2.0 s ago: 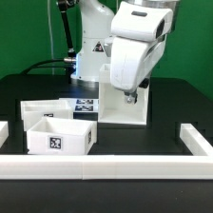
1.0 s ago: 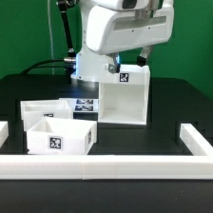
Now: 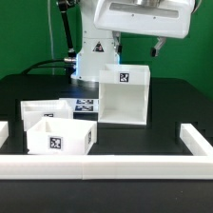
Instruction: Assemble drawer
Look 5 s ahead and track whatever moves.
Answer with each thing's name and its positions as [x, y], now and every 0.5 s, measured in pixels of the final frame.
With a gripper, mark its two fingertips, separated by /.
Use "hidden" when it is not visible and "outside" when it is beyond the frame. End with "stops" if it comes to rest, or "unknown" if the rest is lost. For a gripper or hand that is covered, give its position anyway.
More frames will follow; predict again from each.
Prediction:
white drawer housing: [124, 95] [124, 95] [124, 95] [124, 95] [120, 94] [120, 99] [120, 106] [121, 112] [125, 112] [131, 111] [140, 112]
gripper: [121, 53]/[150, 55] [125, 58]/[153, 61] [129, 72]/[157, 73] [131, 74]/[153, 75] [141, 74]/[144, 74] [142, 74]/[143, 74] [143, 81]/[145, 81] [150, 89]/[152, 89] [153, 89]/[155, 89] [152, 90]/[153, 90] [156, 91]/[158, 91]

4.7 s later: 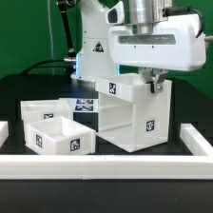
white drawer housing: [135, 111] [144, 113] [156, 116] [169, 122] [171, 124] stops
gripper: [153, 91]/[155, 91] [157, 92]/[158, 92] [168, 100]/[169, 100] [183, 106]/[184, 106] [185, 107]/[186, 108] [178, 104]/[195, 111] [157, 81]/[187, 83] [136, 63]/[171, 61] [114, 62]/[150, 60] [83, 77]/[116, 76] [80, 85]/[110, 87]

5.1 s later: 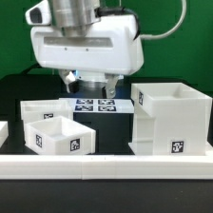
white drawer with knob: [60, 137] [60, 137] [60, 137] [60, 137] [59, 137] [55, 137] [53, 137] [48, 130] [41, 125] [45, 124] [53, 126]
gripper: [76, 92]/[106, 96] [66, 118]/[95, 125] [67, 119]/[96, 126] [64, 136]/[92, 145] [65, 140]/[91, 149] [75, 144]/[80, 146] [77, 144]/[78, 145] [77, 129]/[79, 129] [72, 122]/[74, 122] [72, 115]/[74, 115] [70, 116]/[72, 116]

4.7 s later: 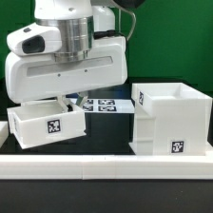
white drawer housing: [171, 124] [171, 124] [171, 124] [171, 124] [171, 124] [171, 124] [171, 124] [171, 124] [171, 124] [172, 124] [176, 125]
white drawer with knob: [47, 122] [57, 129] [64, 130] [69, 131] [73, 132] [78, 134] [95, 137] [105, 143] [115, 144] [118, 145] [123, 145]
gripper: [71, 116]/[73, 115] [71, 117]/[73, 116] [69, 115]/[69, 114] [69, 117]/[69, 117] [68, 121]/[69, 120] [73, 126]/[73, 126] [82, 127]/[81, 127] [92, 133]/[91, 133] [103, 135]/[102, 134] [105, 135]/[104, 134] [112, 135]/[112, 135]

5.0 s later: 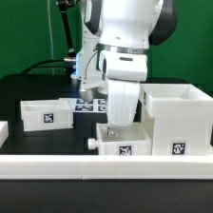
white drawer with knob: [123, 145] [115, 145] [122, 145] [122, 145] [121, 145] [122, 146] [123, 146] [125, 146] [129, 146] stops
gripper: [112, 135]/[112, 135] [111, 135]/[111, 134] [116, 135]/[116, 134] [116, 135]/[116, 135] [112, 134]/[112, 133] [112, 134]/[112, 133] [112, 134]/[112, 133] [114, 135]/[113, 134] [117, 136]/[117, 135] stops

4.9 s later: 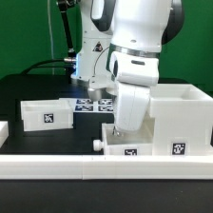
white drawer with knob: [129, 146] [128, 146] [128, 146] [128, 146] [128, 146] [128, 146] [137, 146] [150, 145] [153, 145] [156, 145] [158, 145]
gripper: [118, 136]/[118, 135] [118, 138]/[116, 132] [117, 132]/[115, 119] [88, 117]/[86, 105] [70, 124]/[66, 111] [69, 141]/[65, 125] [97, 143]/[91, 127] [112, 143]/[105, 126] [117, 140]/[111, 121] [116, 140]/[110, 121] [118, 141]/[110, 121]

